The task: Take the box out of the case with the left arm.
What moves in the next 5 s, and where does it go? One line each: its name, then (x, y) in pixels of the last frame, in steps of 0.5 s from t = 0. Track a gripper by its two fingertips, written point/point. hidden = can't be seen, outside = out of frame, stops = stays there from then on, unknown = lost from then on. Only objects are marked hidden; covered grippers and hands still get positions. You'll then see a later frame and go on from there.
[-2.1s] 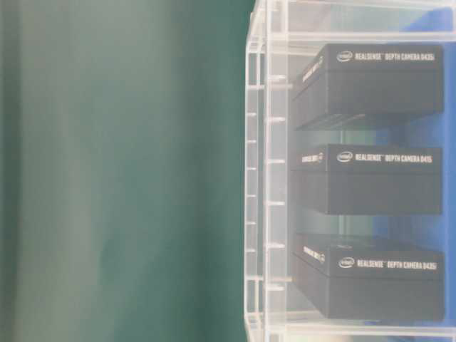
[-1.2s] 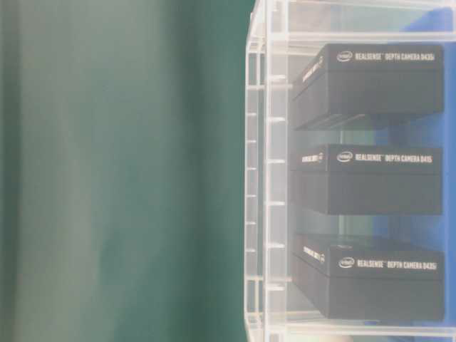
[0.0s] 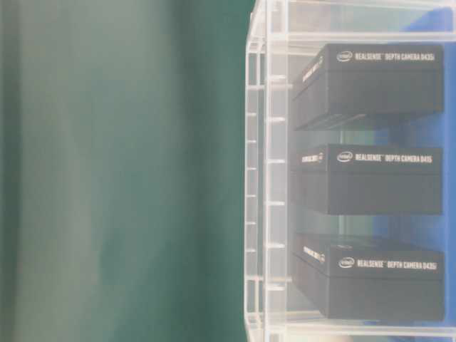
robot's left gripper: outside outside outside outside outside outside outside outside (181, 316)/(174, 237) (203, 229)/(194, 150) (212, 212)/(206, 131)

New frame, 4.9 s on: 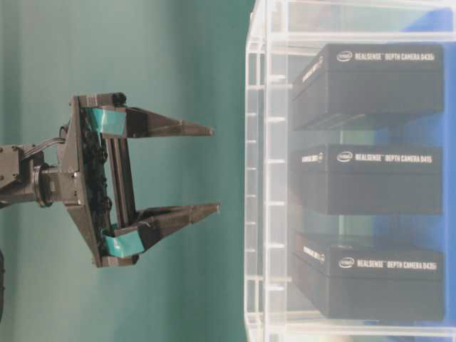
black RealSense D415 box: (369, 180) (369, 180) (369, 180) (369, 180) (369, 180) (369, 180) (369, 180) (369, 180) (369, 181) (340, 181) (273, 176)
robot's left gripper: (212, 209)/(205, 129) (216, 209)/(210, 128) (218, 209)/(212, 127) (225, 209)/(220, 128) (275, 217)/(273, 137) (306, 218)/(303, 138) (329, 222)/(326, 143) (329, 219)/(325, 139) (330, 209)/(326, 151) (323, 206)/(320, 155) (243, 200)/(241, 148)

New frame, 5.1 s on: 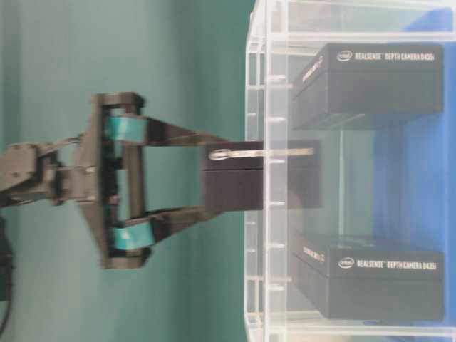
black RealSense D415 box: (260, 175) (173, 180) (174, 182) (174, 183) (175, 185) (157, 191) (111, 204) (112, 221) (289, 251) (428, 268) (432, 241)
robot's left gripper: (227, 200)/(224, 148) (153, 208)/(147, 156) (153, 209)/(148, 157) (154, 209)/(149, 157) (154, 210)/(148, 158) (130, 212)/(122, 152) (98, 228)/(87, 142) (80, 249)/(67, 148) (220, 258)/(215, 159) (411, 272)/(409, 176) outside

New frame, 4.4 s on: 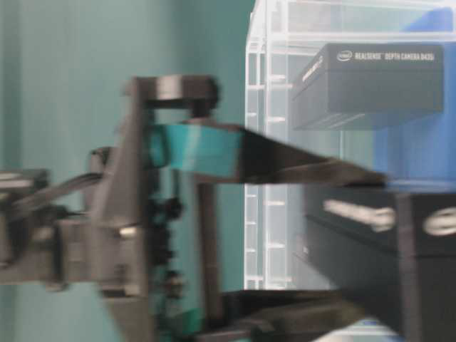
black RealSense D415 box: (427, 274) (431, 247) (435, 220) (438, 201) (438, 196) (438, 191) (438, 187) stops
robot's left gripper: (371, 280)/(369, 184) outside outside outside (446, 286)/(440, 144) (316, 242)/(294, 101) (142, 226)/(114, 93) (144, 244)/(117, 110) outside/(111, 301) outside outside

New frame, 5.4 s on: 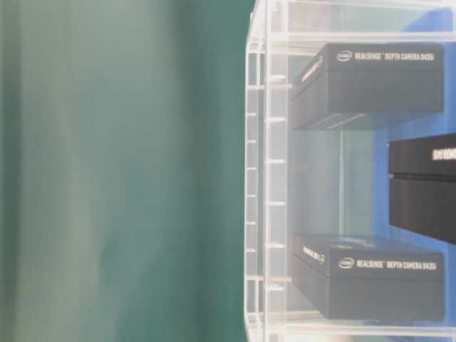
robot's left gripper: outside outside outside outside/(165, 267) (183, 286)/(170, 208) (182, 299)/(174, 220) (182, 299)/(174, 220) (182, 300)/(174, 221) (197, 305)/(191, 225) (248, 309)/(243, 228) (300, 312)/(298, 231)

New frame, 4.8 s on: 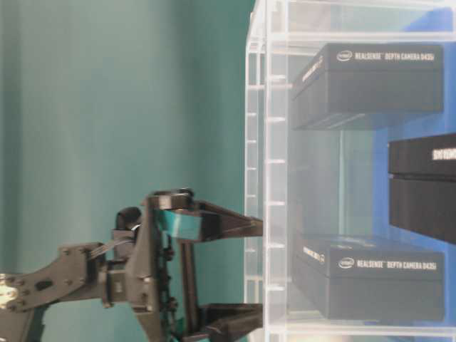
black RealSense D435i box: (368, 276) (367, 276) (367, 276) (367, 276) (356, 276) (300, 274) (203, 273) (146, 273) stops
robot's left gripper: (280, 310)/(276, 229) (327, 311)/(326, 230) (332, 302)/(329, 230) (331, 292)/(329, 239) (329, 293)/(326, 240) (266, 287)/(263, 234) (158, 293)/(150, 240) (116, 294)/(106, 240) stops

